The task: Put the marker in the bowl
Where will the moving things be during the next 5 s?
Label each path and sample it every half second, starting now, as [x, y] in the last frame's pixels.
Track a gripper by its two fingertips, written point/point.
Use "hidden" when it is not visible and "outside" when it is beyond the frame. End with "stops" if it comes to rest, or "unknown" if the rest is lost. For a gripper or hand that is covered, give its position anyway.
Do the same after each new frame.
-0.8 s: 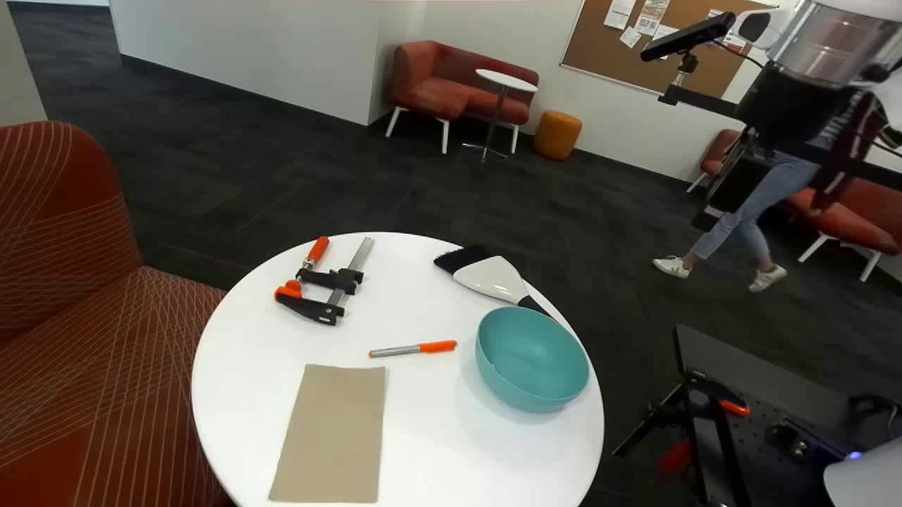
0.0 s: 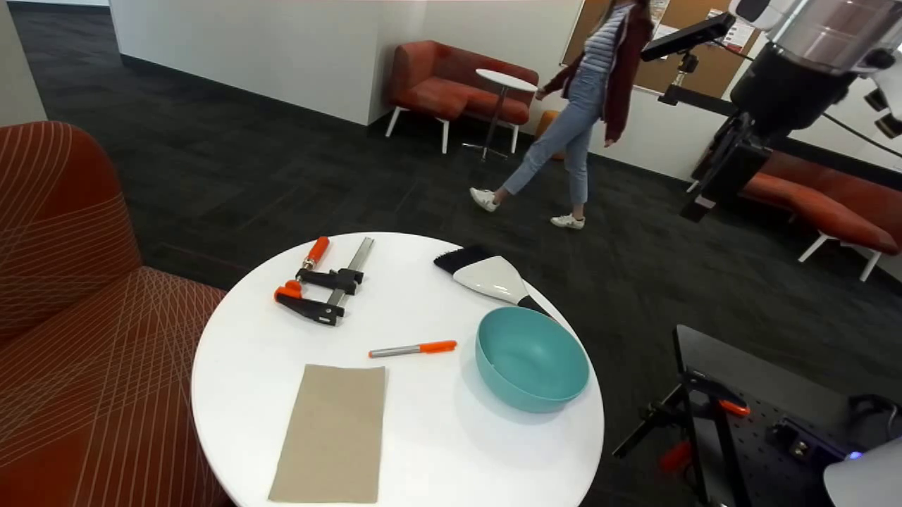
gripper: [697, 181]/[689, 217] [623, 161]/[630, 206] [533, 190]/[556, 239] [507, 213]/[536, 263] [476, 220]/[504, 269] [449, 257]/[473, 301] [430, 289]/[454, 332] [414, 304]/[439, 346] [403, 314]/[425, 355] [400, 326]/[421, 365] [400, 335]/[408, 351]

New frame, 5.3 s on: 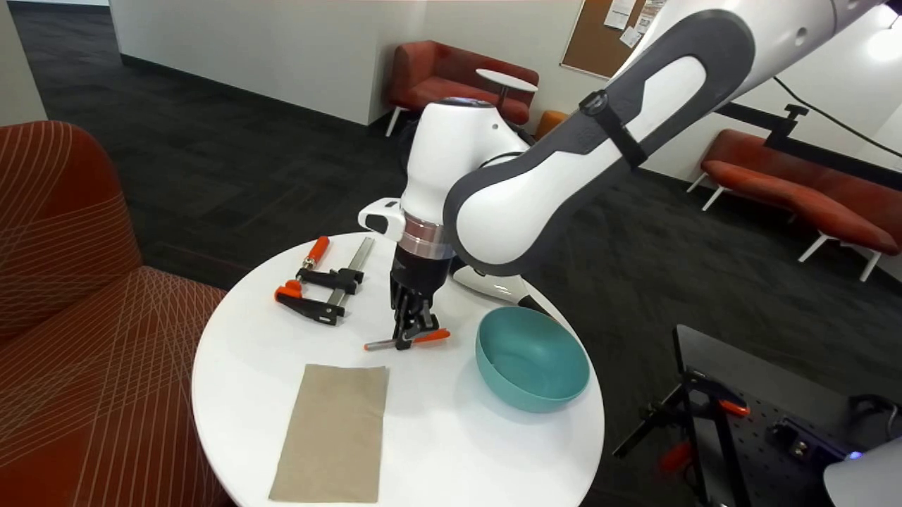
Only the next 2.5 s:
gray marker with orange cap: [407, 339] [439, 315] [471, 291] [511, 306] [527, 347] [527, 363]
gripper: [399, 340]/[402, 346] [376, 297]/[379, 303] [446, 279]/[449, 285] [510, 300]/[512, 306] [534, 330]/[536, 337] [531, 322]/[537, 351]

